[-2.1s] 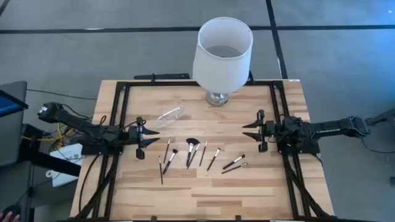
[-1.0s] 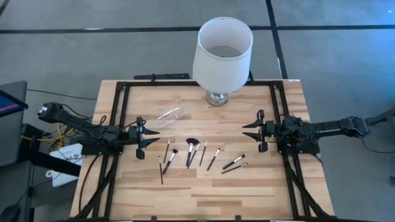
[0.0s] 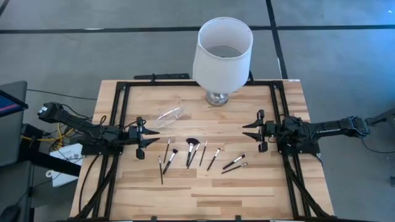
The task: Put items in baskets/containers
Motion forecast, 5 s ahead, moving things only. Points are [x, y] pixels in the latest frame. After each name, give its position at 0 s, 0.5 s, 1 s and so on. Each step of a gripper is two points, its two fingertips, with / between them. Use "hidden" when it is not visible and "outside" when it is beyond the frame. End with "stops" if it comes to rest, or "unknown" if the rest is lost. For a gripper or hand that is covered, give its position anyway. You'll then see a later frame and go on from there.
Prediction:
thick black makeup brush: [234, 162] [234, 162] [234, 162] [234, 162] [234, 162] [234, 162] [234, 162] [233, 160] [226, 157] [208, 147] [194, 144]
robot's left gripper: [160, 134]/[160, 138] [160, 134]/[160, 138] [160, 134]/[160, 138] [160, 133]/[160, 138] [157, 121]/[158, 125] [157, 116]/[159, 120] [157, 116]/[158, 120] [157, 116]/[158, 120] [160, 124]/[160, 128] [181, 132]/[181, 136] [183, 133]/[183, 138]
robot's right gripper: [242, 133]/[242, 128] [242, 133]/[242, 128] [242, 133]/[242, 128] [242, 133]/[242, 128] [243, 128]/[243, 124] [237, 150]/[236, 146] [234, 167]/[231, 160] [233, 164]/[232, 159] [228, 160]/[228, 158] [205, 148]/[205, 146] [190, 149]/[189, 147]

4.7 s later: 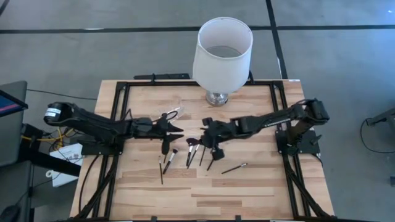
thick black makeup brush: [199, 142] [190, 145] [183, 147] [182, 147] [179, 134] [174, 120] [173, 119] [173, 118] [173, 119] [176, 116] [180, 107]
robot's left gripper: [183, 131]/[184, 135] [183, 139]/[182, 147] [182, 143]/[182, 150] [182, 146]/[182, 147] [182, 140]/[182, 141] [172, 121]/[172, 123] [173, 122]/[173, 124] [173, 123]/[173, 124] [173, 123]/[173, 125] [173, 120]/[173, 124] [170, 111]/[172, 116]
robot's right gripper: [198, 144]/[198, 143] [187, 148]/[186, 147] [184, 147]/[183, 145] [184, 147]/[183, 145] [188, 138]/[185, 132] [195, 123]/[196, 116] [175, 119]/[175, 112] [176, 121]/[175, 113] [175, 117]/[175, 116] [176, 119]/[176, 119] [183, 99]/[183, 99]

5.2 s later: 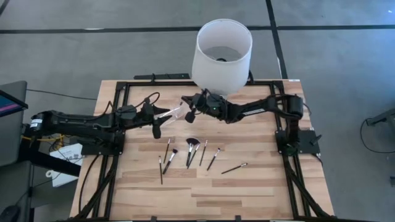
thick black makeup brush: [181, 103] [179, 106] [177, 108] [175, 110] stops
robot's right gripper: [181, 98]/[181, 98] [179, 101]/[179, 101] [180, 103]/[182, 100] [176, 117]/[178, 111] [174, 133]/[175, 126] [181, 148]/[182, 142] [185, 154]/[186, 148] [186, 151]/[186, 145] [195, 155]/[195, 149] [228, 164]/[226, 158] [236, 167]/[234, 162]

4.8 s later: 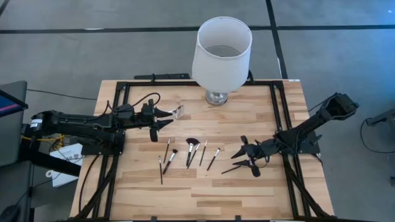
thin black makeup brush: [235, 168] [235, 168] [234, 168] [220, 163] [203, 155] [195, 151] [194, 150] [191, 147] [178, 118] [175, 119] [173, 121]
robot's left gripper: [173, 115]/[174, 120] [173, 115]/[174, 120] [173, 115]/[174, 120] [187, 138]/[187, 143] [190, 146]/[190, 152] [190, 148]/[190, 154] [190, 149]/[190, 153] [190, 148]/[190, 148] [175, 120]/[175, 120] [171, 121]/[172, 122] [172, 124]/[171, 125]
robot's right gripper: [233, 164]/[231, 159] [235, 172]/[234, 167] [231, 168]/[231, 167] [215, 162]/[215, 162] [197, 154]/[197, 153] [192, 151]/[192, 151] [192, 151]/[192, 151] [186, 151]/[186, 149] [207, 132]/[207, 130] [190, 122]/[190, 119] [176, 128]/[176, 119]

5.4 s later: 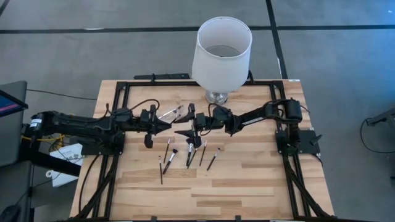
thin black makeup brush: [173, 123] [173, 126] [174, 126] [174, 126] [174, 126] [172, 122] [170, 119] [167, 116] stops
robot's left gripper: [172, 127]/[172, 127] [172, 129]/[172, 130] [173, 128]/[173, 129] [172, 130]/[172, 131] [174, 130]/[173, 131] [174, 120]/[175, 126] [168, 108]/[171, 115] [160, 116]/[161, 123] [166, 119]/[166, 124] stops
robot's right gripper: [174, 130]/[173, 122] [176, 125]/[175, 117] [172, 131]/[171, 123] [172, 128]/[171, 124] [171, 127]/[171, 127] [171, 122]/[171, 121] [173, 111]/[174, 110] [165, 111]/[165, 110] [164, 112]/[164, 111] [164, 116]/[165, 112] [191, 124]/[191, 117]

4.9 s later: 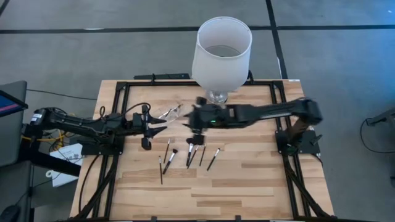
small-tipped black makeup brush: [214, 159] [214, 159] [214, 159] [212, 159] [211, 158] [208, 157] [204, 157] [200, 156] [199, 155] stops
robot's left gripper: [167, 122]/[167, 127] [183, 136]/[182, 140] [184, 139]/[183, 143] [184, 137]/[183, 142] [184, 137]/[183, 142] [186, 137]/[185, 141] [193, 149]/[193, 154] [196, 156]/[195, 163] [195, 154]/[195, 160] [194, 154]/[194, 160] [194, 155]/[194, 156]
robot's right gripper: [184, 123]/[184, 116] [213, 142]/[212, 137] [214, 163]/[212, 159] [212, 161]/[210, 158] [214, 162]/[211, 159] [210, 161]/[209, 161] [205, 158]/[205, 158] [197, 157]/[197, 156] [197, 157]/[197, 156] [196, 156]/[196, 155] [195, 155]/[195, 154]

